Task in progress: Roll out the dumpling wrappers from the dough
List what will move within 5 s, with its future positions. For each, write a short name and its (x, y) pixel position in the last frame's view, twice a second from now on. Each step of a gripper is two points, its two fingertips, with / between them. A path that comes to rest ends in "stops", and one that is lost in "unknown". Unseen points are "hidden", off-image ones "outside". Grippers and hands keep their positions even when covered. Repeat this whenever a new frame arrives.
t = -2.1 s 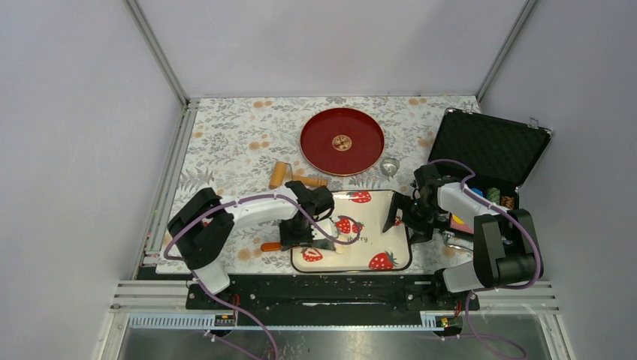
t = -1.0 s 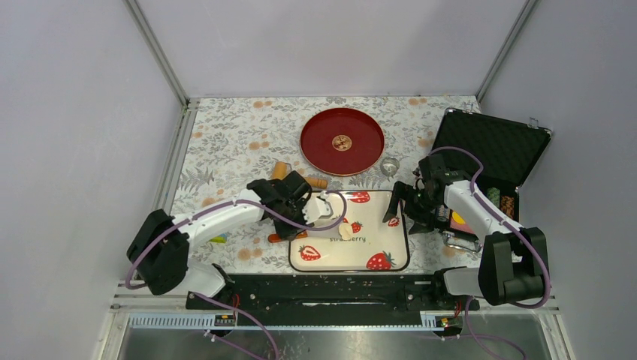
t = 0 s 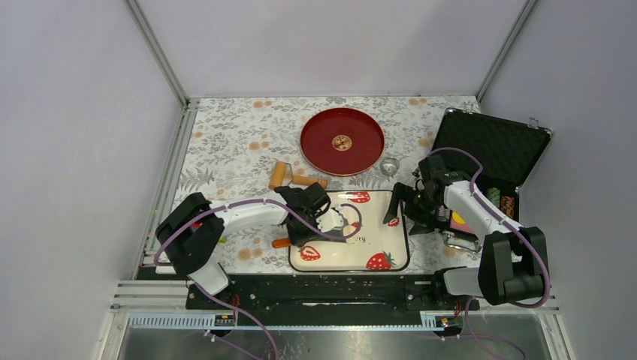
metal scraper with orange handle: (312, 238) (313, 217) (314, 195) (316, 174) (317, 154) (319, 149) (319, 152) (318, 155) (316, 154) (312, 154) (302, 157)
small round dough wrapper: (350, 234) (350, 209) (349, 184) (348, 159) (343, 137) hidden hidden (339, 142) stops
robot's left gripper: (300, 239)/(301, 244) (300, 235)/(301, 241) (302, 215)/(304, 221) (302, 180)/(305, 185) (305, 162)/(309, 166) (310, 157)/(314, 160) (309, 162)/(313, 165) (308, 163)/(312, 165) (306, 160)/(311, 162) (304, 159)/(308, 162) (293, 162)/(297, 166)
robot's right gripper: (384, 222)/(409, 232) (386, 224)/(411, 235) (385, 209)/(410, 218) (362, 167)/(381, 175) (339, 140)/(340, 141) (330, 134)/(330, 134) (334, 145)/(334, 145) (336, 149)/(336, 149) stops

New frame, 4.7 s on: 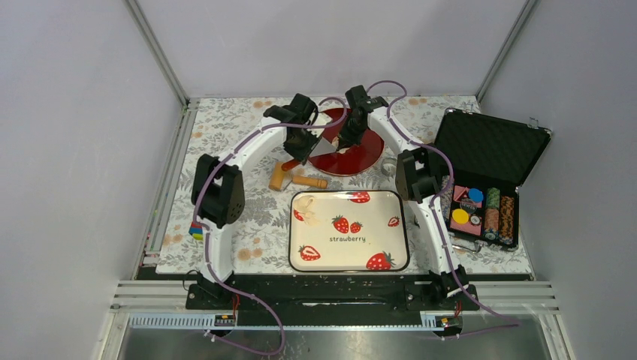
metal scraper with orange handle: (311, 154) (295, 160) (277, 173) (260, 186) (252, 198) (253, 206) stops
robot's left gripper: (299, 159)/(303, 162) (283, 167)/(288, 170) (270, 179)/(276, 181) (255, 197)/(262, 197) (248, 212)/(254, 211) (248, 212)/(256, 210) (236, 208)/(263, 199) (222, 185)/(249, 176) (221, 180)/(249, 177) (222, 174)/(250, 172) (217, 170)/(245, 167)
robot's right gripper: (339, 148)/(339, 148) (344, 160)/(345, 160) (356, 165)/(379, 174) (380, 207)/(405, 216) (381, 207)/(407, 216) (382, 210)/(408, 218) (383, 211)/(409, 218) (399, 190)/(428, 192) (410, 187)/(438, 188) (416, 175)/(443, 178) (419, 174)/(446, 178)

